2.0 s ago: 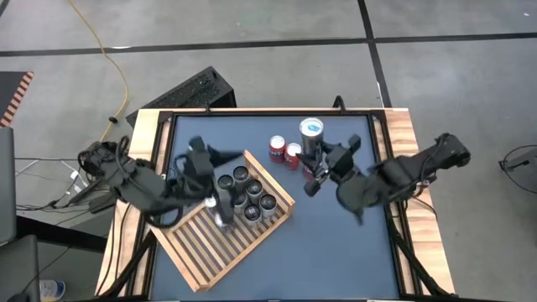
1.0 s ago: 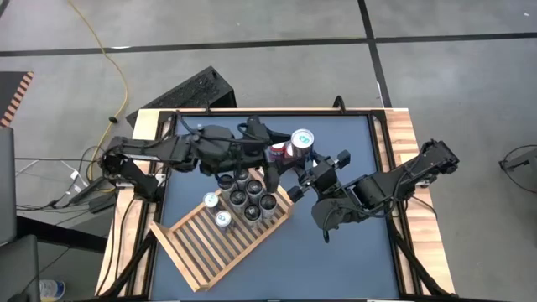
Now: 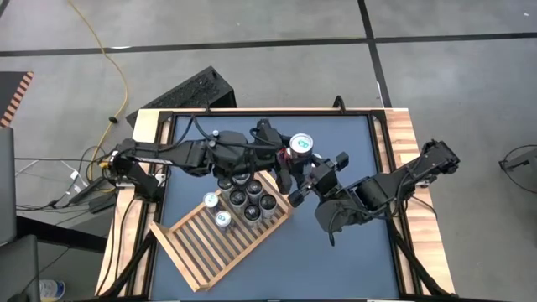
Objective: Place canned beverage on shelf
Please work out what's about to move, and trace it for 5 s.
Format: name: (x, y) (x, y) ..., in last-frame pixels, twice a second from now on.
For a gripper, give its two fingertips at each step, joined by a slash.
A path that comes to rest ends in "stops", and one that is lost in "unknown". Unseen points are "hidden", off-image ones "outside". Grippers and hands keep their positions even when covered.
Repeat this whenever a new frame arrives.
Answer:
slim silver can: (300, 155) (277, 166) (283, 181) (290, 195) (295, 207) (292, 208) (291, 209) (291, 211) (290, 213) stops
robot's left gripper: (305, 145)/(311, 159) (283, 155)/(285, 172) (296, 200)/(288, 217) (303, 205)/(296, 221) (305, 204)/(297, 219) (299, 203)/(293, 218) (295, 203)/(290, 217) (294, 206)/(289, 220) (293, 211)/(287, 225) stops
robot's right gripper: (290, 159)/(302, 150) (303, 183)/(315, 156) (316, 210)/(313, 178) (312, 228)/(306, 197) (301, 227)/(295, 197) (299, 223)/(294, 195) (298, 219)/(292, 192) (296, 223)/(288, 198) (295, 223)/(287, 202) (295, 224)/(286, 205) (292, 218)/(289, 211)

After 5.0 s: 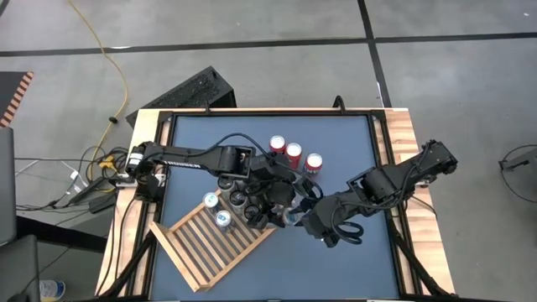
slim silver can: (288, 216) (288, 215) (289, 214) (289, 215) (303, 200) (305, 193) (304, 195) (303, 198) (303, 200) (302, 202) (293, 208)
robot's left gripper: (293, 215)/(286, 228) (295, 213)/(288, 227) (294, 213)/(287, 226) (294, 212)/(287, 225) (308, 192)/(304, 208) (313, 184)/(310, 200) (311, 189)/(307, 205) (310, 192)/(305, 208) (310, 194)/(305, 210) (309, 197)/(303, 213) (304, 190)/(297, 213)
robot's right gripper: (292, 218)/(289, 211) (299, 220)/(293, 208) (299, 227)/(288, 205) (298, 228)/(286, 207) (306, 213)/(299, 188) (310, 205)/(304, 181) (307, 204)/(300, 181) (306, 207)/(298, 184) (305, 210)/(297, 188) (304, 207)/(299, 196) (305, 209)/(300, 198)

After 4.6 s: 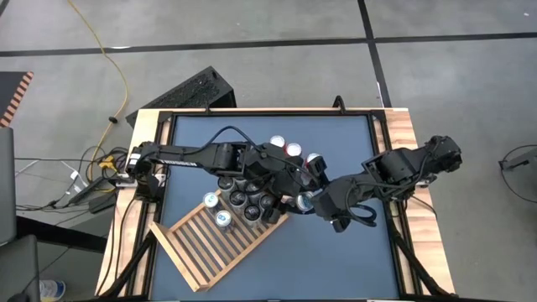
slim silver can: (302, 202) (290, 209) (278, 217) (254, 241) (246, 243) (243, 239) (241, 236) (240, 234) stops
robot's left gripper: (309, 198)/(303, 213) (299, 185)/(294, 209) (256, 167)/(259, 193) (231, 165)/(238, 193) (223, 179)/(228, 208) stops
robot's right gripper: (304, 207)/(299, 196) (305, 209)/(300, 198) (291, 216)/(286, 204) (259, 243)/(252, 233) (242, 249)/(235, 242) (245, 243)/(238, 236) (241, 247)/(235, 239) (243, 246)/(236, 239) (242, 244)/(235, 236) (240, 242)/(234, 235) (240, 242)/(232, 231)

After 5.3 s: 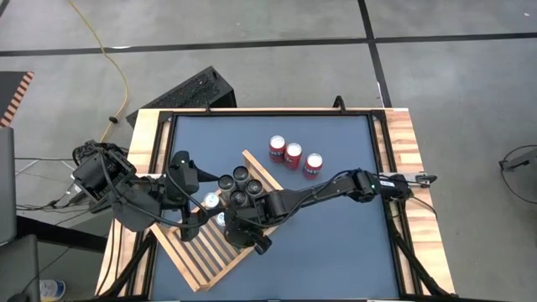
robot's left gripper: (220, 180)/(225, 210) (220, 180)/(225, 210) (220, 180)/(225, 210) (220, 180)/(225, 210) (220, 180)/(225, 210) (220, 180)/(225, 210) (219, 190)/(222, 221) (214, 186)/(220, 217) stops
robot's right gripper: (239, 241)/(230, 230) (238, 240)/(229, 227) (237, 238)/(229, 224) (236, 236)/(229, 222) (233, 235)/(228, 220) (232, 237)/(227, 222) (254, 224)/(252, 217) (242, 235)/(242, 234) (241, 239)/(241, 239) (237, 237)/(237, 237) (233, 236)/(233, 236)

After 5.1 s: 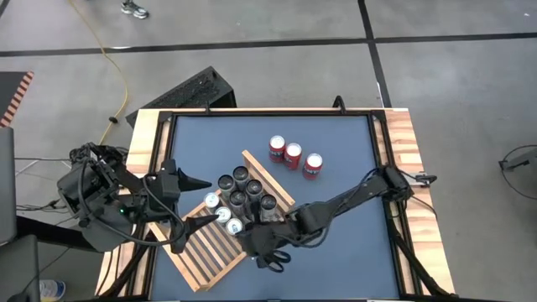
robot's right gripper: (235, 231)/(235, 231) (243, 227)/(243, 227) (240, 232)/(240, 232) (246, 235)/(246, 235) (294, 156)/(294, 151) (315, 149)/(320, 135) (311, 169)/(314, 156) (311, 170)/(313, 157) (311, 166)/(312, 160) (314, 166)/(315, 161) (312, 167)/(314, 151)

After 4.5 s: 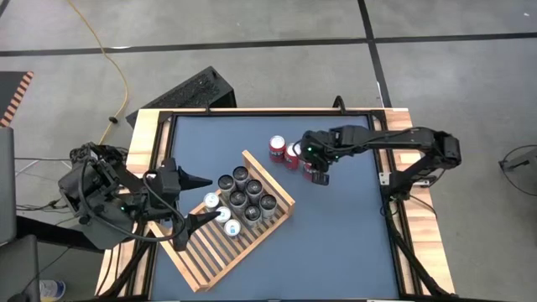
red soda can: (312, 166) (312, 166) (312, 166) (312, 166) (310, 155) (272, 180) (233, 214) (220, 246) (218, 255) (223, 254) (227, 254)
robot's right gripper: (314, 166)/(315, 161) (312, 167)/(314, 151) (312, 169)/(314, 155) (313, 169)/(314, 158) (316, 157)/(320, 145) (284, 164)/(288, 149) (239, 224)/(237, 206) (224, 254)/(220, 238) (226, 263)/(221, 249) (234, 260)/(228, 248) (235, 255)/(228, 243)

